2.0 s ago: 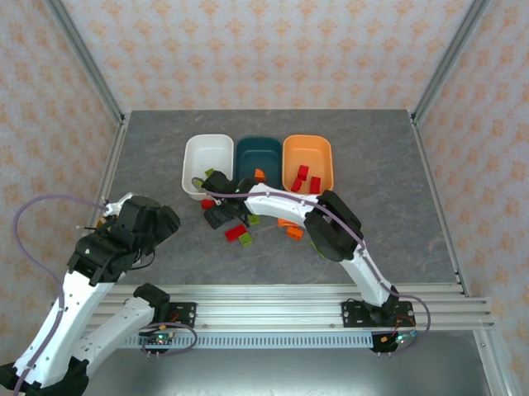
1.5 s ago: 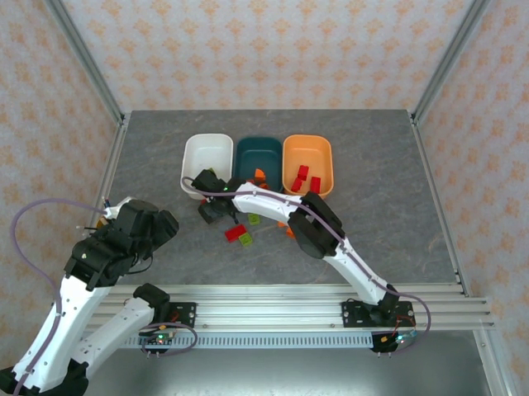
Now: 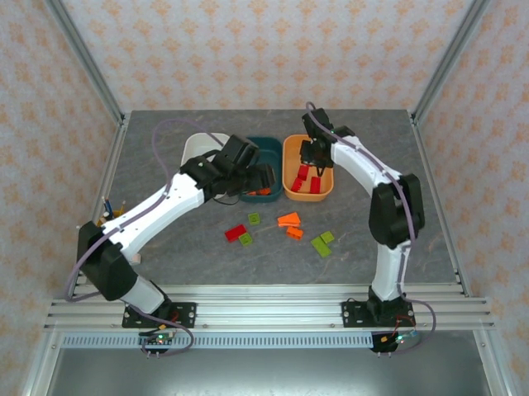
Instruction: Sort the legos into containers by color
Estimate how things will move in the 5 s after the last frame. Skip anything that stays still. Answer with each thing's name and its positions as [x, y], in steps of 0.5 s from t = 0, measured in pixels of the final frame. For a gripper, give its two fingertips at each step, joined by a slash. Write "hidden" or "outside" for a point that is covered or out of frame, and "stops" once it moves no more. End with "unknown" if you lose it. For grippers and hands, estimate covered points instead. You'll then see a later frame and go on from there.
small green square brick: [254, 219] [254, 219] [254, 219] [254, 219] [250, 215] [231, 196] [212, 177] [217, 181] [216, 186] stops
robot's left gripper: [245, 184]/[268, 178] [256, 181]/[278, 175] [241, 203]/[264, 198] [241, 219]/[262, 215] [247, 221]/[259, 219] [243, 208]/[252, 207] [207, 177]/[216, 174] [211, 184]/[222, 180] [203, 173]/[222, 167] [178, 167]/[203, 156] [176, 233]/[198, 222]
robot's right gripper: [308, 159]/[314, 160] [313, 165]/[320, 166] [304, 152]/[321, 153] [294, 220]/[312, 220] [297, 225]/[319, 228] [296, 222]/[317, 225] [258, 201]/[280, 202] [254, 198]/[277, 199] [270, 200]/[294, 200] [283, 201]/[310, 196] [278, 220]/[302, 212]

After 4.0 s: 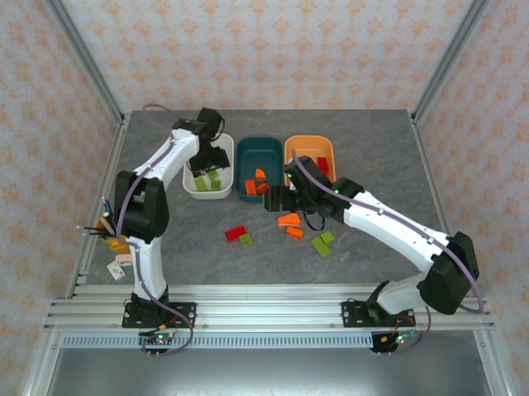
robot's left gripper: [204, 174]/[222, 168] [179, 166]/[203, 155] [176, 232]/[198, 221] [177, 251]/[198, 239] [174, 256]/[194, 242] [168, 250]/[188, 236] [164, 253]/[184, 239] [164, 253]/[184, 239] [164, 253]/[184, 239] [166, 248]/[185, 234] [194, 210]/[214, 196]
robot's right gripper: [269, 200]/[293, 200] [283, 201]/[309, 196] [278, 220]/[302, 212] [268, 232]/[291, 224] [252, 241]/[275, 231] [229, 245]/[250, 222] [234, 243]/[250, 220] [235, 229]/[246, 218] [235, 230]/[242, 223] [231, 215]/[237, 209] [292, 146]/[301, 146]

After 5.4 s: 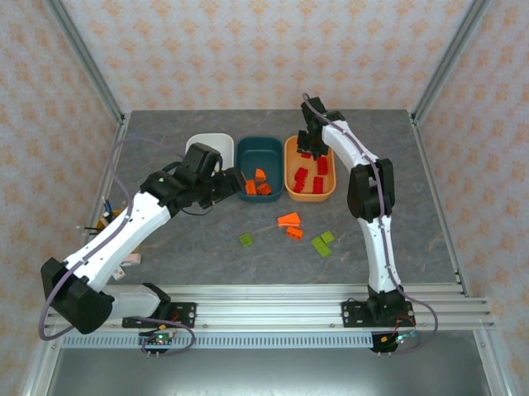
small orange brick: [294, 233] [294, 233] [294, 233] [294, 233] [294, 233] hidden hidden hidden [269, 169] stops
robot's left gripper: [220, 194]/[240, 183] [235, 195]/[257, 187] [264, 208]/[287, 206] [288, 226]/[312, 231] [283, 228]/[305, 234] [284, 233]/[300, 238] [286, 220]/[300, 223] [263, 163]/[277, 160] [262, 166]/[275, 164] [257, 161]/[277, 157] [223, 157]/[246, 150]
robot's right gripper: [302, 151]/[310, 153] [298, 153]/[315, 157] [311, 159]/[331, 164] [339, 219]/[360, 228] [343, 228]/[365, 239] [343, 229]/[365, 240] [338, 224]/[360, 234] [317, 198]/[338, 208] [314, 194]/[334, 204] [318, 196]/[339, 206] [306, 190]/[330, 196]

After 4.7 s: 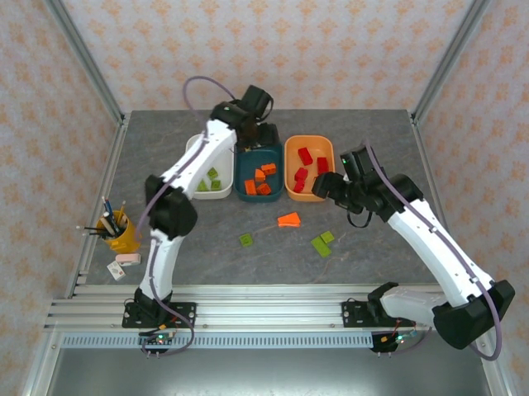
small green square brick: [246, 239] [246, 239] [246, 239] [247, 239] [238, 211] [228, 180] [222, 166] [221, 176] stops
small green square brick: [212, 173] [212, 173] [212, 173] [212, 173] hidden hidden [210, 174] [199, 177] stops
robot's left gripper: [250, 147]/[272, 142] [212, 192]/[235, 185] [229, 240]/[253, 232] [240, 241]/[253, 237] [242, 223]/[250, 220] [212, 160]/[219, 156] [217, 167]/[224, 163] [210, 170]/[224, 160] [214, 184]/[235, 176] [200, 230]/[221, 224] [192, 232]/[213, 226]
robot's right gripper: [318, 188]/[340, 198] [294, 200]/[317, 203] [277, 241]/[303, 239] [277, 236]/[304, 234] [280, 228]/[306, 227] [266, 193]/[293, 195] [263, 182]/[289, 186] [269, 187]/[295, 193] [281, 199]/[302, 212] [275, 210]/[288, 226] [282, 220]/[286, 225]

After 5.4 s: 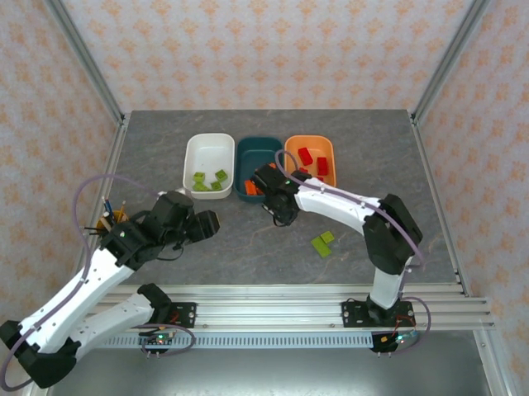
long green brick: [321, 247] [321, 247] [321, 247] [321, 247] [321, 247] [321, 247] [321, 247] [321, 248] [316, 250] [294, 232] [230, 185]
robot's left gripper: [193, 228]/[214, 221] [192, 185]/[212, 171] [196, 180]/[215, 166] [197, 185]/[216, 172] [252, 222]/[274, 218] [301, 246]/[324, 246] [311, 251]/[333, 248] [310, 251]/[325, 248] [308, 248]/[317, 247] [293, 235]/[301, 235] [225, 180]/[234, 177]
robot's right gripper: [277, 210]/[281, 213] [251, 156]/[255, 158] [249, 161]/[255, 163] [252, 156]/[265, 161] [313, 197]/[328, 203] [360, 219]/[377, 230] [362, 225]/[385, 237] [367, 228]/[390, 240] [368, 229]/[391, 241] [362, 228]/[385, 240] [304, 204]/[324, 212]

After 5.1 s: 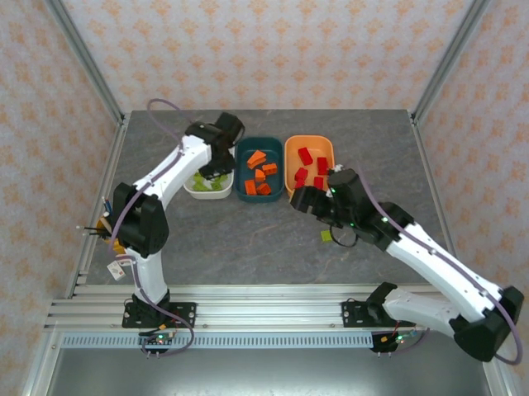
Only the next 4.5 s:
long green brick: [215, 174] hidden hidden hidden hidden [210, 164] stops
small green square brick: [326, 236] [326, 236] [326, 236] [326, 236] [326, 236] [324, 237] [307, 220] [250, 176] [220, 153] [221, 158]
robot's left gripper: [213, 175]/[222, 172] [205, 158]/[213, 156] [202, 161]/[219, 156] [268, 198]/[292, 195] [310, 231]/[333, 233] [314, 235]/[330, 235] [316, 235]/[325, 235] [250, 167]/[259, 163] [210, 151]/[217, 147] [216, 160]/[225, 156]
robot's right gripper: [295, 198]/[315, 206] [275, 180]/[296, 190] [281, 185]/[303, 193] [322, 208]/[347, 217] [353, 237]/[376, 249] [355, 238]/[378, 252] [355, 238]/[377, 251] [318, 211]/[339, 219] [260, 177]/[281, 182] [253, 172]/[274, 177]

